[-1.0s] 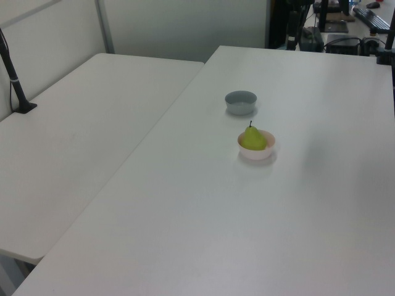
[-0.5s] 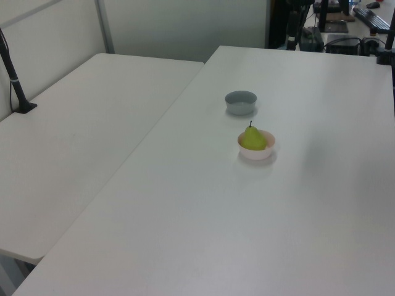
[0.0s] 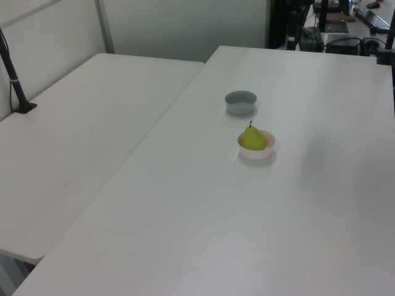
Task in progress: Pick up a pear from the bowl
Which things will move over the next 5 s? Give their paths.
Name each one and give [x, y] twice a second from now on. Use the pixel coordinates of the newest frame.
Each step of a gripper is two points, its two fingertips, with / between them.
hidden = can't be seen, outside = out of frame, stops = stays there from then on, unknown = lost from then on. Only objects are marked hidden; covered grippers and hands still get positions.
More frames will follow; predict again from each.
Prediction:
green pear: [253, 140] [253, 140] [253, 140] [253, 140] [253, 140] [253, 140] [253, 140] [253, 140] [254, 140] [256, 130] [269, 98]
gripper: [297, 41]/[291, 49] [295, 41]/[292, 50] [287, 56]/[289, 67] [272, 76]/[273, 89] [263, 101]/[262, 115] [255, 121]/[254, 136] [254, 128]/[253, 142] [251, 135]/[249, 147] [250, 136]/[249, 146] [252, 126]/[251, 136] [264, 94]/[262, 103]

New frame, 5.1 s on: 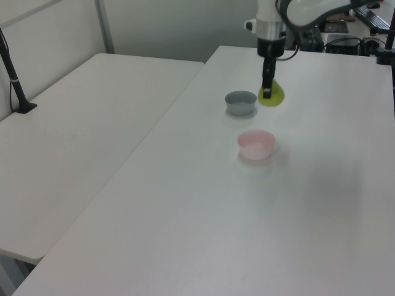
green pear: [271, 93] [292, 69] [294, 76] [289, 92] [288, 95] stops
gripper: [268, 89]/[267, 98] [290, 64]/[290, 71] [293, 72]/[292, 79] [287, 90]/[286, 98] [286, 93]/[285, 100] [288, 81]/[285, 92] [301, 43]/[295, 53] [305, 34]/[296, 44] [297, 42]/[291, 52] stops

